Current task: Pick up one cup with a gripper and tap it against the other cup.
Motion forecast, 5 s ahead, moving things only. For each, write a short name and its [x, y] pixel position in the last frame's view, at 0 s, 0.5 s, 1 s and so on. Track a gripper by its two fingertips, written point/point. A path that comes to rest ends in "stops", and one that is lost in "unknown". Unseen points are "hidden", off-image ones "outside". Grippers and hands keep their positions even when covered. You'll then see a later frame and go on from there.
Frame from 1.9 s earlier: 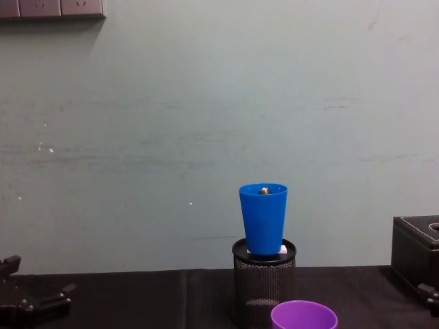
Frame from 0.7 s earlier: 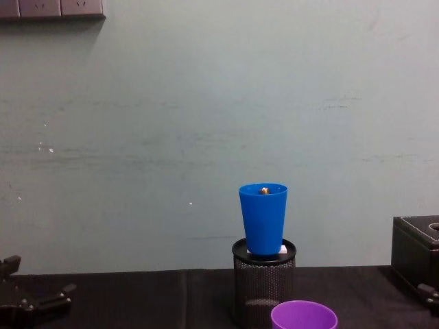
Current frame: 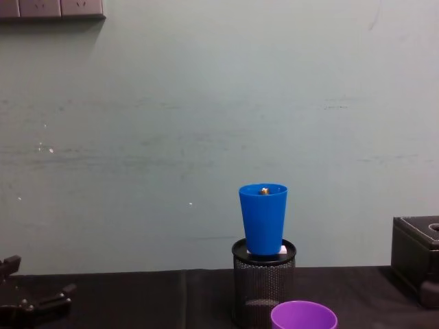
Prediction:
purple plastic cup: [304, 319] [304, 319] [304, 319] [304, 319] [303, 318] [293, 298] [280, 259] [270, 228] stops
right gripper: [376, 328]/[425, 290] [309, 328]/[364, 328] [281, 328]/[337, 315] [268, 328]/[320, 308] [276, 328]/[316, 308] [271, 296]/[307, 269] [258, 249]/[294, 226] [247, 212]/[285, 193] stops

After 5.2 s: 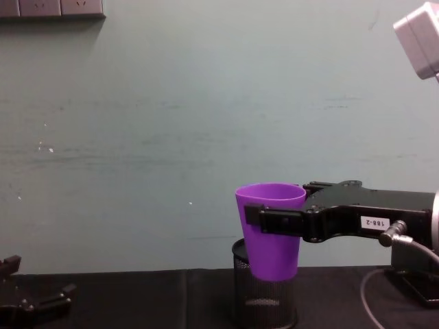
purple plastic cup: [271, 230] [271, 230] [271, 230] [271, 230] [271, 230] [269, 237] [266, 246] [268, 249] [272, 247] [274, 239] [272, 225]
right gripper: [248, 215]/[285, 195] [248, 215]/[285, 195] [248, 215]/[285, 195] [248, 215]/[285, 195] [248, 215]/[285, 195] [246, 221]/[283, 202] [243, 230]/[281, 210] [245, 232]/[282, 214] [250, 232]/[286, 214] [251, 225]/[286, 209] [250, 211]/[284, 196]

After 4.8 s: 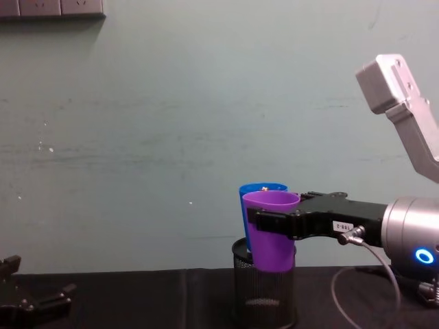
purple plastic cup: [272, 229] [272, 218] [271, 215] [270, 211] stops
right gripper: [250, 215]/[284, 200] [251, 204]/[284, 191] [250, 200]/[283, 187] [249, 196]/[282, 184] stops

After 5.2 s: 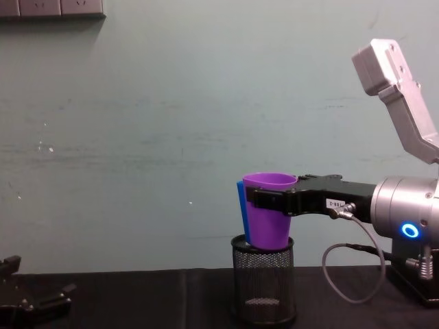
purple plastic cup: [269, 209] [269, 209] [269, 209] [269, 209] [269, 209] [269, 209] [269, 209] [268, 209] [273, 225] [288, 266] [303, 308]
right gripper: [248, 194]/[281, 182] [248, 194]/[281, 182] [248, 194]/[281, 182] [248, 194]/[281, 182] [248, 194]/[281, 182] [248, 194]/[281, 182] [248, 194]/[281, 182] [248, 193]/[281, 182] [252, 212]/[287, 197] [265, 260]/[304, 239] [277, 308]/[321, 280]

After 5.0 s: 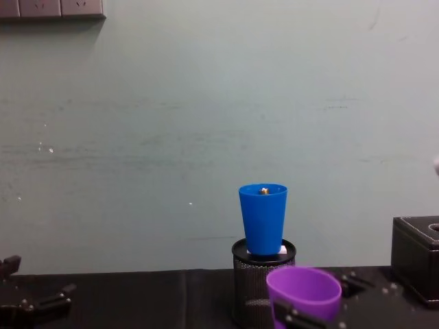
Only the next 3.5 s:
purple plastic cup: [303, 308] [303, 313] [303, 319] [303, 324] stops
right gripper: [277, 308]/[321, 280] [274, 315]/[323, 287] [270, 322]/[325, 295] [267, 328]/[327, 302] [321, 314]/[367, 288] [376, 300]/[407, 273] [420, 287]/[438, 261] [418, 286]/[438, 260]

